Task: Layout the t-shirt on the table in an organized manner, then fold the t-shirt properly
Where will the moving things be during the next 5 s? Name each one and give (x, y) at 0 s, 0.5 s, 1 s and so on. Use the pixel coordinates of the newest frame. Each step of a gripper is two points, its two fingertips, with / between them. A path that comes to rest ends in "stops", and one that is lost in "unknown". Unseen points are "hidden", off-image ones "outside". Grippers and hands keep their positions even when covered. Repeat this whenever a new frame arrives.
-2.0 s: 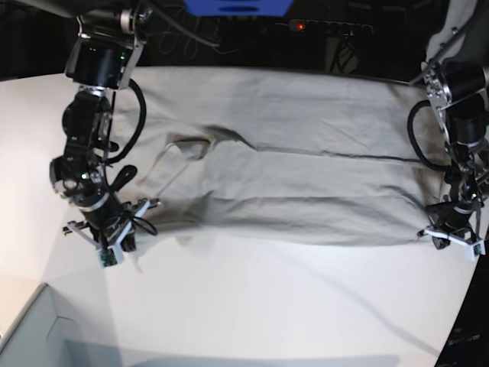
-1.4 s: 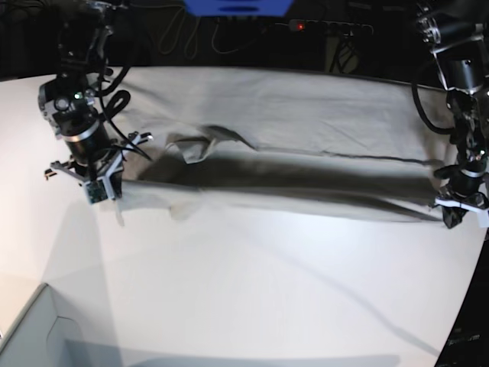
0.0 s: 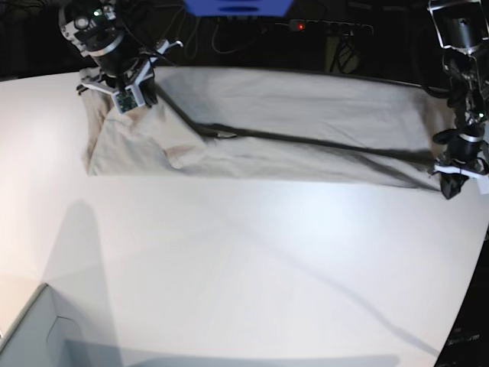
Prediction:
light grey t-shirt: (261, 127) (261, 127) (261, 125) (261, 125) (261, 125) (261, 125) (261, 125) (261, 125) (261, 125) (270, 145) (249, 148)
robot's left gripper: (449, 194)/(448, 194) (450, 198)/(449, 199) (448, 177)/(447, 177) (443, 154)/(442, 155) (462, 149)/(445, 158) (487, 145)/(470, 159) (474, 131)/(449, 152) (455, 140)/(431, 157) (435, 144)/(434, 145) (460, 160)/(459, 161) (418, 188)/(416, 188)
robot's right gripper: (153, 101)/(151, 102) (143, 95)/(141, 96) (145, 93)/(144, 94) (146, 92)/(144, 93) (146, 92)/(144, 93) (136, 88)/(116, 95) (151, 113)/(127, 120) (156, 103)/(133, 110) (155, 107)/(132, 114) (161, 135)/(139, 140) (168, 136)/(146, 142)

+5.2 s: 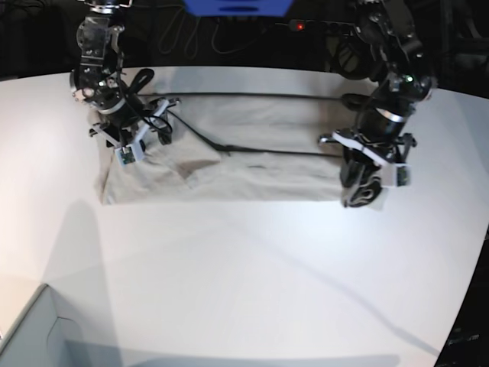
light grey t-shirt: (238, 148) (230, 149) (222, 149) (217, 149) stops
robot's left gripper: (353, 181)/(351, 181) (264, 165)/(262, 165) (247, 175)/(245, 174) (234, 161)/(231, 161) (240, 167)/(220, 163) (274, 183)/(252, 179) (218, 128)/(200, 120) (269, 155)/(252, 149) (434, 179)/(421, 185) (438, 147)/(427, 155) (430, 149)/(419, 156)
robot's right gripper: (167, 136)/(145, 143) (163, 135)/(141, 142) (163, 135)/(141, 142) (164, 136)/(141, 143) (164, 136)/(141, 143) (164, 136)/(142, 143) (161, 141)/(138, 148) (121, 157)/(95, 162) (126, 153)/(98, 155) (120, 156)/(92, 155) (121, 158)/(111, 158)

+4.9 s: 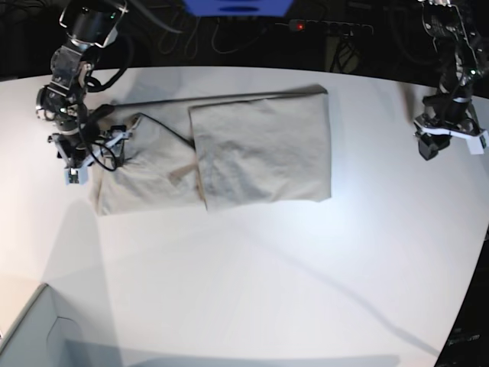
light grey t-shirt: (216, 151) (217, 150) (228, 151) (263, 151) (294, 151) stops
robot's left gripper: (438, 148)/(427, 156) (389, 158)/(377, 164) (378, 166)/(365, 172) (379, 165)/(367, 171) (386, 161)/(373, 167) (366, 169)/(364, 170) (361, 174)/(359, 174) (384, 173)/(375, 175) (393, 174)/(384, 175) (450, 156)/(439, 162) (448, 155)/(437, 162)
robot's right gripper: (122, 158)/(96, 158) (121, 153)/(118, 154) (154, 165)/(151, 166) (253, 171)/(249, 174) (296, 169)/(293, 172) (318, 152)/(316, 156) (333, 161)/(331, 165) (332, 168)/(331, 172) (338, 141)/(331, 165) (341, 161)/(321, 195) (318, 121)/(296, 151)

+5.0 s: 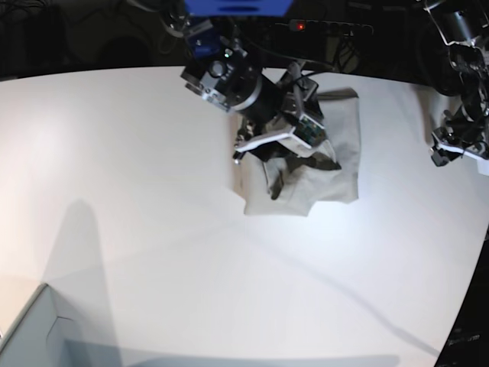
light grey t-shirt: (298, 151) (298, 151) (298, 151) (298, 152) (299, 152) (300, 153) (300, 154) (300, 154) (302, 153) (303, 152) (316, 146)
robot's left gripper: (448, 155)/(437, 162) (449, 156)/(438, 162) (449, 156)/(438, 163) (448, 155)/(437, 162) (447, 154)/(436, 160) (443, 160)/(420, 172) (372, 122)/(341, 131) (339, 112)/(309, 120) (328, 120)/(326, 121) (359, 126)/(358, 126) (384, 113)/(383, 114)
robot's right gripper: (318, 121)/(296, 151) (347, 92)/(336, 123) (316, 156)/(294, 186) (301, 163)/(284, 191) (353, 172)/(335, 204) (301, 173)/(277, 199) (243, 212)/(214, 231) (243, 210)/(214, 229) stops

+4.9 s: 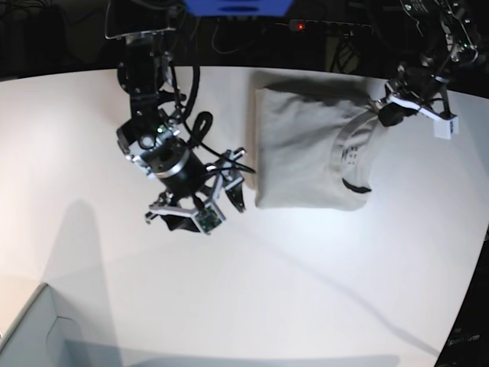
light grey t-shirt: (316, 146) (316, 144) (317, 144) (317, 144) (316, 144) (315, 144) (318, 143) (319, 143) (317, 143) (316, 144) (279, 153)
robot's left gripper: (387, 120)/(386, 121) (381, 113)/(380, 114) (413, 123)/(398, 133) (378, 159)/(360, 167) (374, 155)/(357, 164) (362, 154)/(357, 156) (362, 152)/(360, 153) (365, 153)/(363, 154) (365, 153)/(362, 154) (366, 158)/(363, 159) (335, 193)/(332, 193)
robot's right gripper: (241, 209)/(212, 228) (243, 205)/(214, 224) (241, 207)/(211, 226) (260, 170)/(232, 191) (261, 167)/(233, 188) (279, 164)/(252, 187) (299, 193)/(297, 194) (289, 179)/(288, 179) (265, 199)/(264, 200) (283, 135)/(282, 135) (221, 157)/(220, 157)

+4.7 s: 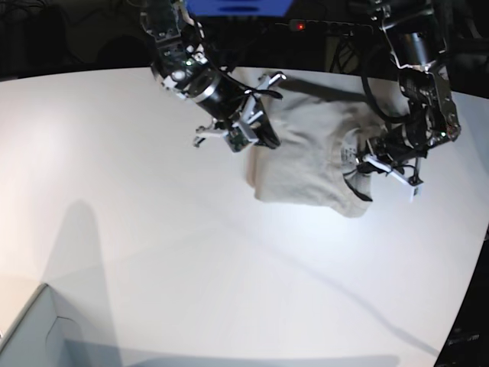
light grey t-shirt: (316, 146) (246, 160) (212, 166) (202, 166) (204, 165) (206, 163) (208, 160) (208, 152) stops
robot's left gripper: (364, 165)/(361, 166) (293, 214)/(290, 212) (189, 216)/(187, 213) (217, 216)/(215, 213) (219, 240)/(206, 220) (318, 310)/(296, 302) outside/(474, 176) (487, 90)/(473, 100) (454, 19)/(445, 24) (362, 2)/(362, 2) outside
robot's right gripper: (275, 145)/(274, 145) (173, 166)/(172, 167) (118, 150)/(117, 150) (117, 155)/(116, 155) (118, 155)/(117, 155) (168, 173)/(167, 173) (174, 142)/(173, 142) (175, 122)/(174, 123) (138, 87)/(137, 87) (127, 13)/(127, 13) outside

